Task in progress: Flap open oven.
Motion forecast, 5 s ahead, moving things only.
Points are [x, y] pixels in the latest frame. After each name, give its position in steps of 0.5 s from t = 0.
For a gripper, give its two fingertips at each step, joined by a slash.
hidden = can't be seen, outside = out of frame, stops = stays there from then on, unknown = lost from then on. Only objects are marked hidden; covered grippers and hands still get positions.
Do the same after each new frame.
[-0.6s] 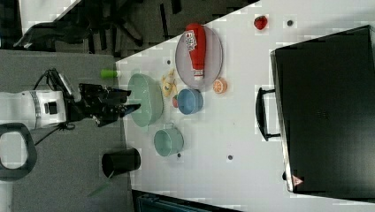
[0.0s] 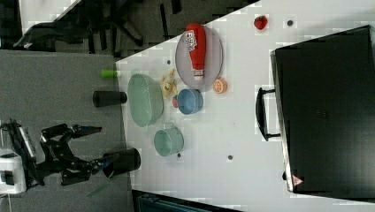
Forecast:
toaster oven door with black handle: [277, 114] [277, 114] [277, 114] [277, 114] [277, 114] [277, 114] [277, 114] [277, 114] [274, 113] [267, 113] [263, 112]
robot gripper: [102, 128]/[117, 156] [125, 134]/[133, 151] [149, 140]/[152, 146] [189, 135]/[189, 140] [228, 130]/[227, 134] [261, 126]/[258, 128] [270, 124]/[266, 126] [278, 122]/[274, 123] [275, 117]/[271, 119] [258, 113]/[256, 115] [250, 112]/[247, 113]

